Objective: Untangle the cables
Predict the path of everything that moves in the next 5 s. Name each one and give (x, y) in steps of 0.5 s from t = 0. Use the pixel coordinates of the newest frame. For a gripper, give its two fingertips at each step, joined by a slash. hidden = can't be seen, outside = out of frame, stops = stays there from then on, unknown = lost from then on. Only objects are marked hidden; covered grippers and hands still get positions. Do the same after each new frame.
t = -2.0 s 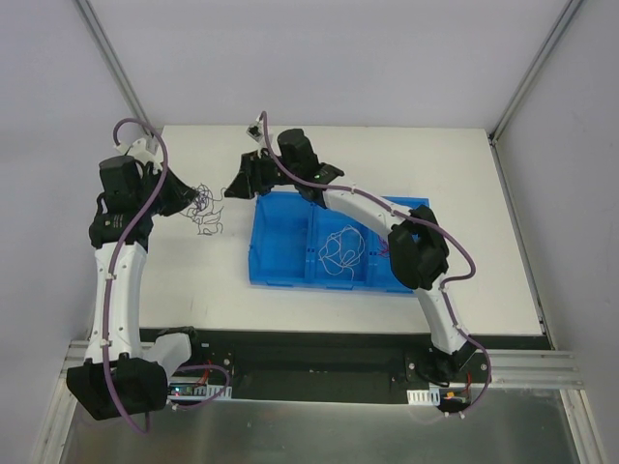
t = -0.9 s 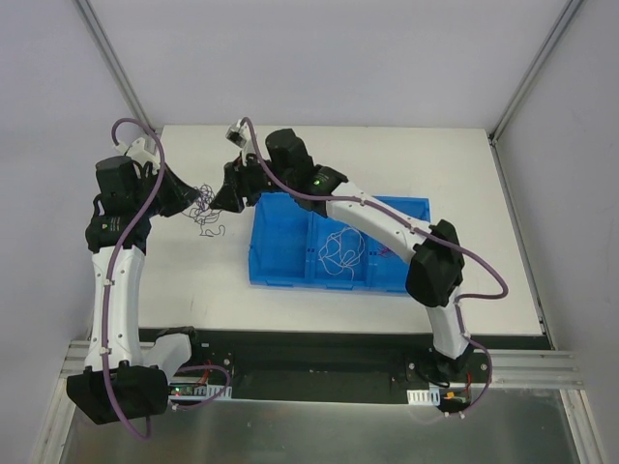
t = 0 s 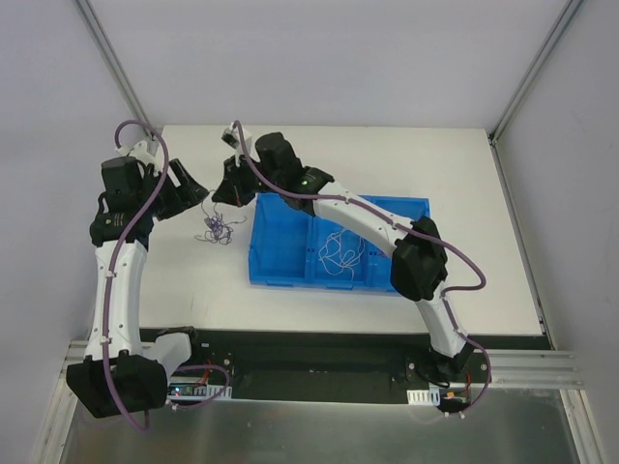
long dark cable: (218, 224) (222, 218) (226, 230) (242, 221) (247, 216) (219, 217) (211, 231) (244, 188) (265, 163) (317, 149) (332, 168)
long dark cable: (217, 229) (222, 224) (228, 240) (241, 231) (247, 226) (217, 228) (200, 247) (187, 212) (180, 180) (203, 164) (192, 201)
short dark cable: (217, 229) (222, 222) (227, 239) (240, 229) (249, 226) (229, 229) (209, 253) (204, 209) (215, 176) (258, 155) (237, 195)
robot's left gripper: (184, 200)/(207, 191) (178, 227)/(205, 210) (227, 242)/(235, 220) (232, 234)/(234, 229) (224, 223)/(225, 222) (169, 221)/(170, 220) (153, 226)/(154, 225) (108, 216)/(109, 215) (43, 183)/(44, 181) (40, 183)/(41, 181) (24, 185)/(26, 183)
robot's right gripper: (214, 198)/(214, 198) (215, 191)/(215, 191) (216, 194)/(216, 194) (239, 183)/(239, 183) (245, 167)/(245, 167) (203, 177)/(203, 177) (209, 190)/(209, 190) (295, 154)/(295, 154) (343, 145)/(343, 145) (382, 143)/(382, 143) (395, 143)/(395, 143)

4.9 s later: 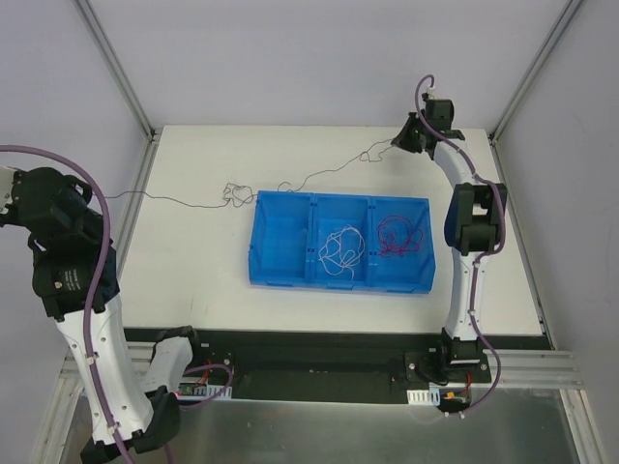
long dark cable: (331, 170) (336, 156) (321, 138) (295, 141) (281, 149) (279, 146) (294, 138) (319, 150) (317, 143) (329, 141) (332, 142)
long dark cable: (192, 200) (202, 204) (224, 205) (235, 202) (239, 200) (238, 198) (235, 199) (230, 200) (230, 199) hidden (232, 199)
robot's left gripper: (23, 183)/(24, 181) (44, 205)/(46, 203) (168, 219)/(170, 217) (213, 178)/(235, 166) (270, 167)/(291, 169) (247, 151)/(256, 147) (221, 199)/(229, 192) (219, 171)/(235, 158) (296, 172)/(313, 179) (283, 189)/(302, 197) (301, 195)/(309, 191)
robot's right gripper: (394, 143)/(394, 143) (401, 116)/(401, 116) (355, 57)/(355, 57) (291, 79)/(291, 79) (265, 81)/(265, 81) (272, 88)/(272, 88) (345, 77)/(345, 77) (339, 72)/(339, 72) (332, 57)/(332, 57) (358, 57)/(358, 57) (359, 60)/(359, 60)

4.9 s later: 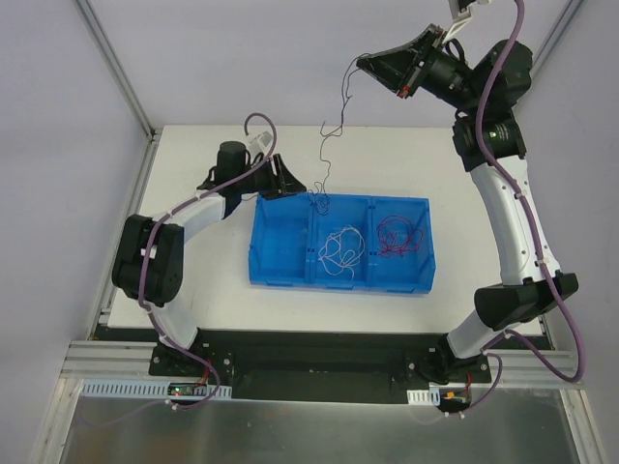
long dark cable: (332, 142) (333, 140) (319, 145) (327, 133) (385, 110) (399, 102) (350, 141) (317, 163) (305, 172) (302, 190) (296, 202)
long dark cable: (232, 199) hidden (230, 200) (218, 204) (204, 206) (204, 207) (204, 213) stops
robot's left gripper: (298, 190)/(306, 187) (315, 195)/(320, 192) (274, 168)/(275, 168) (197, 221)/(198, 220) (174, 227)/(175, 226) (175, 222)/(176, 221) (183, 214)/(189, 201) (187, 210)/(191, 194) stops
robot's right gripper: (359, 60)/(359, 60) (358, 62)/(358, 62) (367, 63)/(367, 63) (410, 55)/(410, 55) (441, 59)/(441, 59) (436, 59)/(436, 59) (365, 80)/(365, 80) (327, 103)/(327, 103) (320, 111)/(320, 111) (305, 131)/(305, 131) (284, 153)/(284, 153)

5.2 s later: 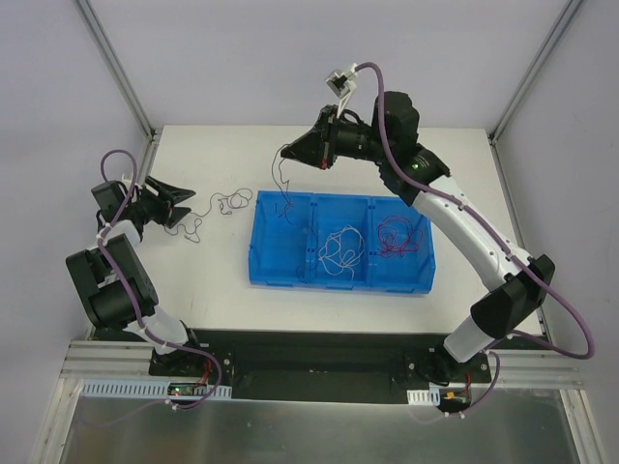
long dark cable: (292, 207) (268, 208) (265, 210) (277, 215) (279, 233) (279, 246) (279, 246) (279, 246) (280, 245) (289, 241) (289, 240)
robot's left gripper: (189, 206)/(192, 190) (189, 206)/(192, 190) (189, 206)/(193, 190) (189, 204)/(193, 189) (209, 211)/(221, 201) (235, 276)/(244, 263) (227, 291)/(238, 275) (235, 296)/(244, 284) (240, 285)/(241, 284) (268, 235)/(269, 235) (259, 229)/(280, 225)
robot's right gripper: (281, 153)/(281, 153) (270, 158)/(270, 158) (278, 158)/(278, 158) (295, 153)/(295, 153) (291, 203)/(291, 203) (290, 213)/(300, 194) (296, 207)/(307, 187) (299, 204)/(309, 186) (301, 203)/(311, 186) (306, 191)/(317, 177) (355, 154)/(371, 145)

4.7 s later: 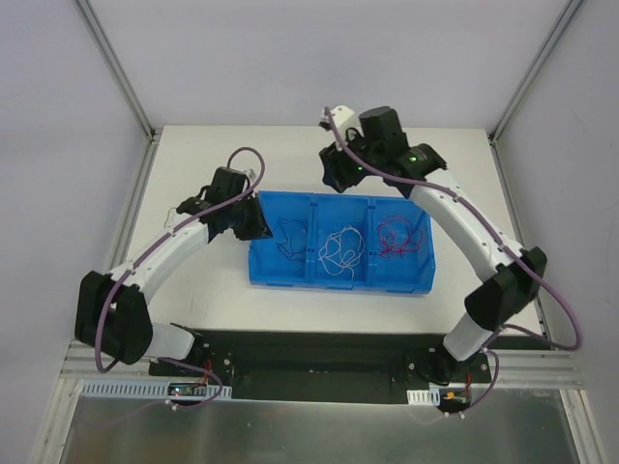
long dark cable: (203, 216) (203, 216) (203, 216) (203, 216) (202, 218) (198, 209) (170, 191) (184, 170) (270, 171) (265, 172) (253, 168)
robot's left gripper: (271, 235)/(272, 235) (223, 212)/(248, 202) (198, 210)/(222, 207) (198, 221)/(199, 221) (191, 225)/(193, 225) (181, 206)/(183, 206) (140, 161)/(142, 160) (169, 109)/(171, 109) (245, 145)/(246, 145) (251, 150)/(252, 150) (238, 143)/(238, 143)
robot's right gripper: (325, 180)/(338, 167) (354, 154)/(368, 146) (352, 153)/(367, 145) (349, 158)/(362, 150) (353, 155)/(367, 146) (358, 155)/(372, 147) stops

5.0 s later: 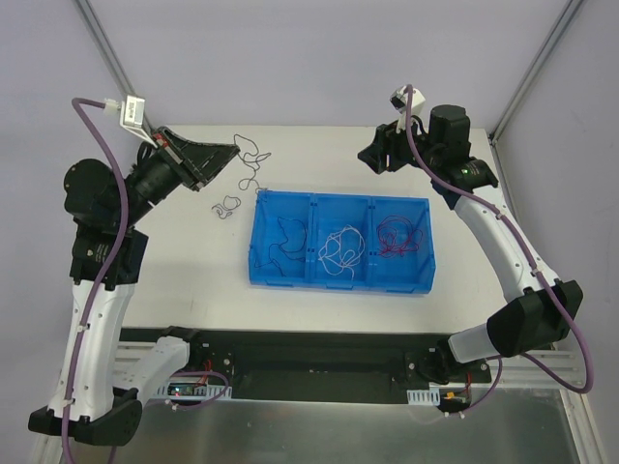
long dark cable: (252, 168) (255, 160) (257, 155) (267, 153) (276, 188) (288, 231) (289, 238) (289, 244) stops
short dark cable: (226, 207) (226, 207) (226, 207) (226, 207) (226, 207) hidden hidden (226, 207) (226, 207) (226, 205) (233, 184)
robot's left gripper: (238, 145)/(239, 145) (236, 133)/(237, 133) (236, 120)/(236, 121) (225, 65)/(226, 65) (261, 144)/(262, 144) (290, 204)/(291, 204) (280, 223)/(289, 219) (210, 203)/(230, 191) (214, 221)/(225, 204) (220, 207)/(220, 206) (213, 178)/(214, 177)
robot's right gripper: (359, 154)/(373, 146) (358, 155)/(372, 147) (357, 156)/(370, 148) (355, 157)/(368, 150) (355, 158)/(368, 150) (354, 158)/(367, 151) (353, 157)/(366, 149) (347, 158)/(359, 151) (343, 158)/(356, 150) (321, 160)/(334, 151) (275, 162)/(287, 154)

